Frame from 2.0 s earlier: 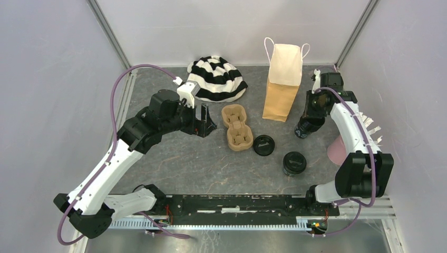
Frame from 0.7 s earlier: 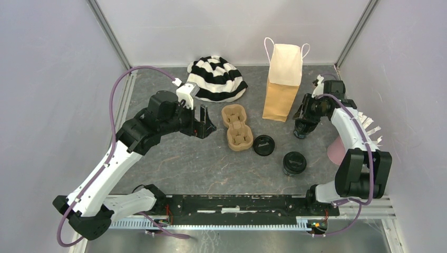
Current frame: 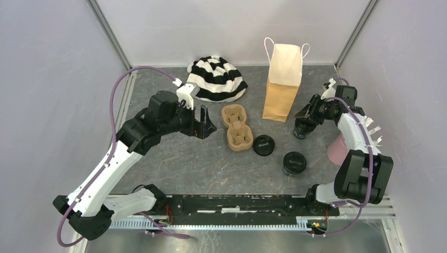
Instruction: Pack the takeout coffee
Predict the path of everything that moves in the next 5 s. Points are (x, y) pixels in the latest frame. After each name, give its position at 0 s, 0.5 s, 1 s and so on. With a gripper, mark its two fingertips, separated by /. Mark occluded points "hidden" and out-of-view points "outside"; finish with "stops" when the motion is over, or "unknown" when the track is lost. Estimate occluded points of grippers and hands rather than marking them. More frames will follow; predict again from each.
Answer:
brown paper bag: (283, 82) (283, 82) (283, 82) (283, 82) (283, 82) (283, 82) (282, 85) (287, 89) (290, 91) stops
black coffee cup: (305, 125) (305, 125) (305, 125) (299, 125) (297, 125) (294, 125) (311, 130) (316, 133) stops
black coffee cup: (305, 127) (305, 127) (305, 127) (297, 127) (294, 126) (293, 126) (311, 132) (315, 134) stops
robot's right gripper: (296, 115)/(299, 118) (296, 116)/(298, 117) (298, 116)/(298, 117) (299, 115)/(300, 115) (298, 115)/(298, 115) (287, 117)/(287, 117) (301, 123)/(301, 123) (305, 124)/(310, 124) (301, 122)/(313, 122) (303, 116)/(317, 115) (307, 125)/(313, 127)

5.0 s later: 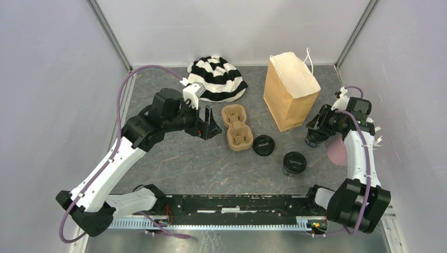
black coffee cup: (318, 133) (318, 133) (318, 131) (318, 130) (316, 130) (317, 132) (316, 132) (314, 131) (314, 130) (312, 127) (321, 112)
black coffee cup: (318, 135) (318, 135) (317, 132) (316, 131) (314, 131) (315, 133) (315, 133) (313, 132) (312, 131) (309, 130) (309, 129)
robot's right gripper: (307, 125)/(313, 127) (310, 122)/(312, 124) (311, 122)/(311, 122) (313, 121)/(313, 121) (312, 121)/(312, 121) (310, 124)/(314, 124) (309, 124)/(312, 124) (308, 123)/(308, 123) (307, 122)/(307, 122) (309, 118)/(309, 118) (315, 107)/(315, 107)

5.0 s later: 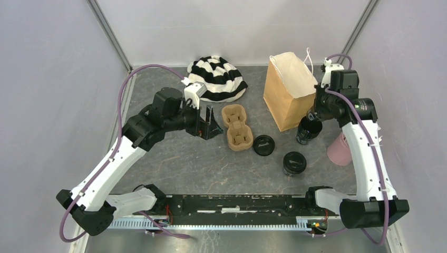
black coffee cup: (322, 110) (277, 133) (238, 159) (237, 163) stops
black cup lid: (263, 145) (263, 145) hidden (263, 145) (263, 145) (263, 145) (263, 145) (263, 145) (263, 145) (263, 142) (259, 128)
robot's left gripper: (207, 124)/(223, 131) (203, 122)/(219, 128) (183, 121)/(201, 124) (178, 121)/(197, 123) (181, 120)/(200, 121) (185, 113)/(204, 115) (194, 111)/(213, 112) (194, 112)/(214, 112) (195, 111)/(215, 111) (196, 111)/(215, 111) (214, 114)/(231, 113)
robot's right gripper: (315, 106)/(315, 106) (291, 114)/(291, 114) (233, 159)/(233, 159) (231, 164)/(231, 164) (227, 168)/(231, 164) (267, 134)/(277, 132) (274, 140)/(279, 138) (272, 140)/(275, 139) (273, 139)/(273, 139) (273, 135)/(273, 135) (270, 123)/(270, 123)

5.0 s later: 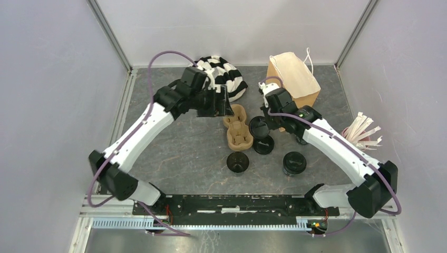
black cup lid: (259, 126) (251, 117) (249, 118) (245, 108) (230, 79) (219, 68) (218, 69) (220, 71) (221, 72) (222, 73) (220, 94)
robot's left gripper: (217, 115)/(233, 114) (233, 117)/(242, 116) (238, 116)/(241, 116) (240, 113)/(240, 113) (220, 79)/(220, 79) (219, 71)/(219, 71) (221, 74)/(221, 74) (222, 76)/(222, 76) (223, 78)/(223, 78) (223, 79)/(223, 79) (222, 87)/(221, 84)
robot's right gripper: (270, 121)/(270, 121) (262, 110)/(262, 110) (261, 111)/(261, 111) (255, 109)/(263, 105) (242, 80)/(251, 78) (230, 75)/(228, 77) (227, 74)/(224, 77) (226, 73)/(223, 78) (225, 73)/(223, 79) (225, 74)/(223, 80) (227, 78)/(225, 84)

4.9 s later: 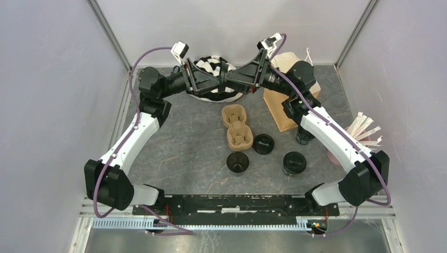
black cup lid: (223, 76) (212, 144) (205, 165) (204, 165) (204, 164) (204, 154) (212, 116) (213, 47) (222, 46) (229, 57) (228, 61)
robot's left gripper: (223, 82)/(222, 80) (216, 93)/(217, 90) (193, 134)/(206, 127) (206, 163)/(215, 162) (213, 158)/(216, 157) (211, 159)/(211, 159) (221, 116)/(221, 116) (212, 42)/(212, 42) (211, 49)/(211, 49) (218, 60)/(218, 60) (218, 62)/(218, 62)
robot's right gripper: (225, 76)/(223, 82) (230, 83)/(229, 88) (235, 107)/(246, 106) (242, 112)/(255, 109) (247, 115)/(260, 111) (249, 121)/(261, 116) (251, 122)/(264, 116) (250, 79)/(252, 78) (255, 50)/(244, 59) (244, 51)/(238, 56) (242, 58)/(236, 64)

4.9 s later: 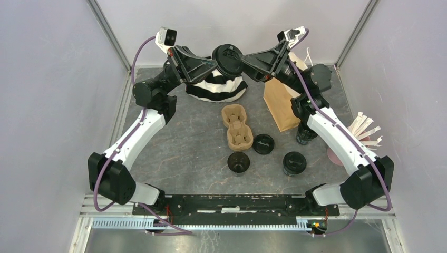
black cup lid: (228, 60) (230, 65) (233, 73) (233, 73) (234, 73) (234, 74) (234, 74) (240, 97) (243, 152) (238, 161) (237, 161)
robot's left gripper: (218, 62)/(218, 62) (223, 64)/(223, 64) (226, 70)/(226, 70) (227, 71)/(227, 71) (227, 71)/(227, 71) (227, 71)/(227, 71) (227, 72)/(226, 71) (222, 84)/(221, 79) (202, 115)/(210, 105) (204, 137)/(212, 126) (209, 144)/(219, 134)
robot's right gripper: (242, 57)/(236, 63) (242, 59)/(248, 55) (230, 68)/(239, 61) (230, 69)/(241, 62) (230, 69)/(241, 63) (229, 71)/(239, 64) (230, 70)/(240, 64) (234, 82)/(245, 75) (240, 156)/(249, 142) (236, 164)/(244, 149) (233, 165)/(241, 149)

